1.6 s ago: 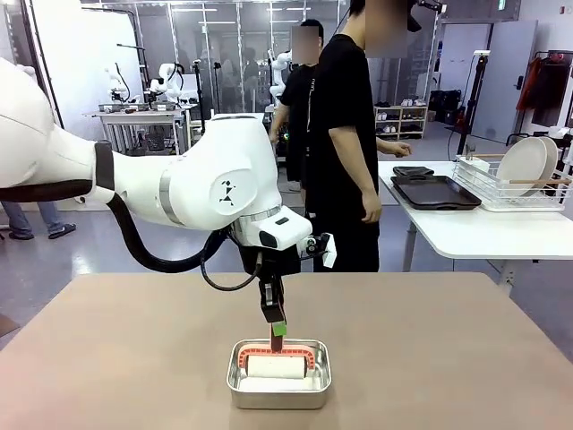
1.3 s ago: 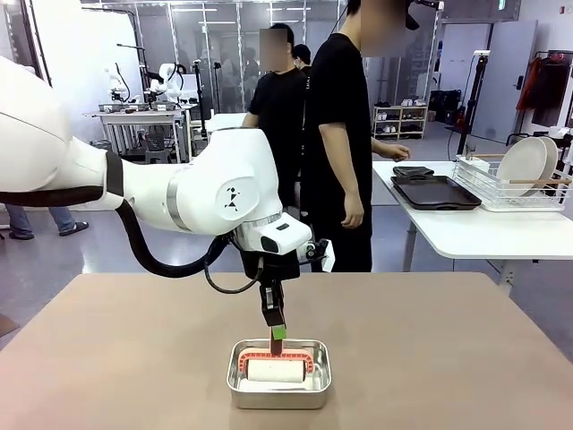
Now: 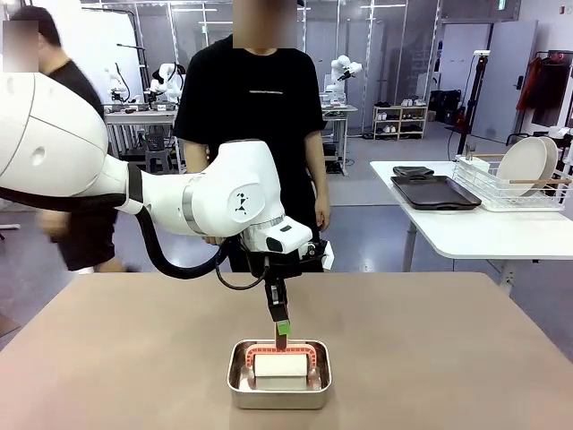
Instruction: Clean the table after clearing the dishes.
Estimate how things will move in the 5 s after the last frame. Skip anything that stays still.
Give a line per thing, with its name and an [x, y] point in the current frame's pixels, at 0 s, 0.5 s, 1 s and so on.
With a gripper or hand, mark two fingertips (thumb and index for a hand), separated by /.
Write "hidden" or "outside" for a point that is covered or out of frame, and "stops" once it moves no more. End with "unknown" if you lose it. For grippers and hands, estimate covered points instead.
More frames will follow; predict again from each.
human hand on the left: [221, 239]/[217, 245] [221, 244]/[217, 250] [231, 255]/[226, 261] [232, 263]/[228, 270] [220, 265]/[215, 272] stops
human hand on the right: [319, 223]/[321, 231] [312, 242]/[315, 250] [326, 256]/[329, 264] [323, 262]/[327, 269] [314, 264]/[317, 271] stops
robot's left gripper: [286, 332]/[286, 326] [286, 333]/[286, 322] [284, 332]/[285, 308] [284, 333]/[285, 305] [285, 332]/[285, 305] [285, 332]/[285, 305] [278, 306]/[279, 282] [240, 253]/[237, 251] [140, 207]/[144, 229] [43, 251]/[47, 280] [23, 251]/[27, 281]

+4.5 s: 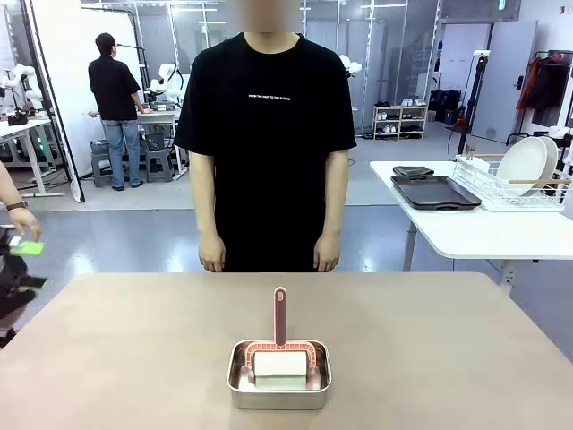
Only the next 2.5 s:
robot's left gripper: [43, 251]/[47, 280] [23, 251]/[27, 281] [27, 246]/[31, 276] stops

